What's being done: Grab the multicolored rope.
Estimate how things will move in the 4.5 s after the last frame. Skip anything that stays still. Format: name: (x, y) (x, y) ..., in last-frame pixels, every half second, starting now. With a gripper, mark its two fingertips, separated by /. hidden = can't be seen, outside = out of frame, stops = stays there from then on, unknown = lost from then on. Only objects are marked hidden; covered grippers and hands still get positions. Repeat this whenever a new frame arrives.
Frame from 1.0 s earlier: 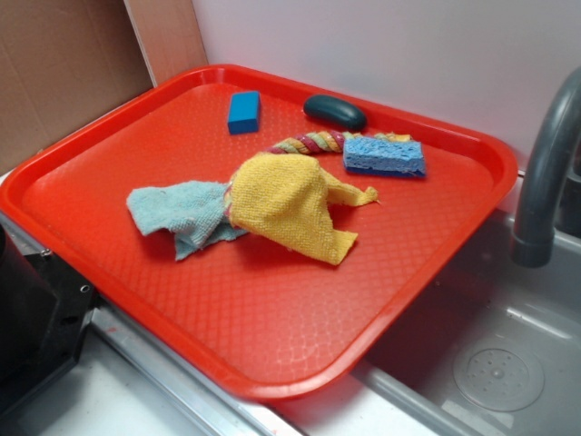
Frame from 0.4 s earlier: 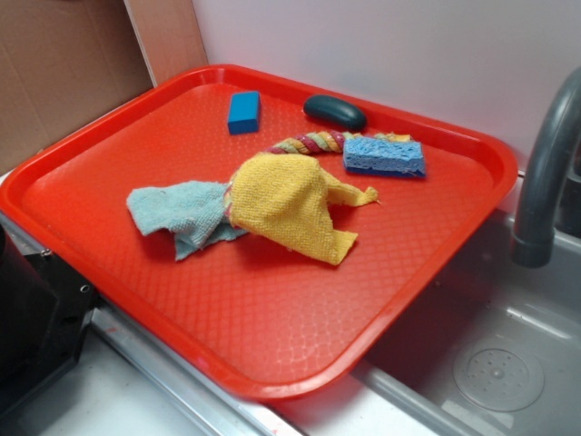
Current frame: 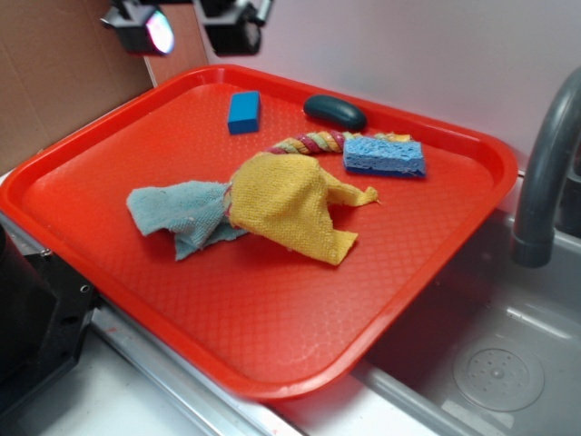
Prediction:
multicolored rope: (286, 148) (286, 148) (286, 150) (282, 148) (278, 146) (278, 146) (277, 149) (269, 149) (241, 150) (217, 51)
yellow cloth: (292, 204) (292, 204) (292, 204) (293, 203) (293, 203) (293, 203) (293, 204) (294, 204) (300, 215) (292, 222)
light teal cloth: (184, 214) (184, 214) (184, 214) (184, 214) (183, 214) (183, 214) (184, 216) (184, 215) (172, 225) (176, 222)
blue sponge: (384, 157) (384, 157) (384, 157) (379, 156) (374, 155) (374, 155) (372, 157) (359, 154) (345, 147) (340, 149)
black robot gripper: (152, 51)/(229, 53) (172, 79)/(248, 81) (230, 153)/(298, 160) (193, 96)/(243, 100) (156, 39)/(189, 40) (181, 102)/(235, 104) (205, 150)/(260, 149) (220, 163)/(256, 164) (200, 154)/(236, 159) outside

